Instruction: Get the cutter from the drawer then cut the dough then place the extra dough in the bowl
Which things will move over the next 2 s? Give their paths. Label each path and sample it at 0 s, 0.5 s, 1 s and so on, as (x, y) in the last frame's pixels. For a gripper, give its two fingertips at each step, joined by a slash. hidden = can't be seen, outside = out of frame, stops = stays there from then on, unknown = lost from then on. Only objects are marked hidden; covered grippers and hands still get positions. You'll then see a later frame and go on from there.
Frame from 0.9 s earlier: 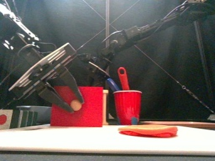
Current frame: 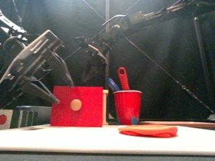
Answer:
left gripper: (73, 87)/(59, 103) (48, 69)/(45, 86) (44, 66)/(43, 83) (44, 68)/(43, 84) (45, 69)/(44, 85)
right gripper: (83, 81)/(85, 82) (90, 66)/(92, 68) (85, 79)/(89, 84) (80, 91)/(84, 94) (83, 79)/(85, 82)

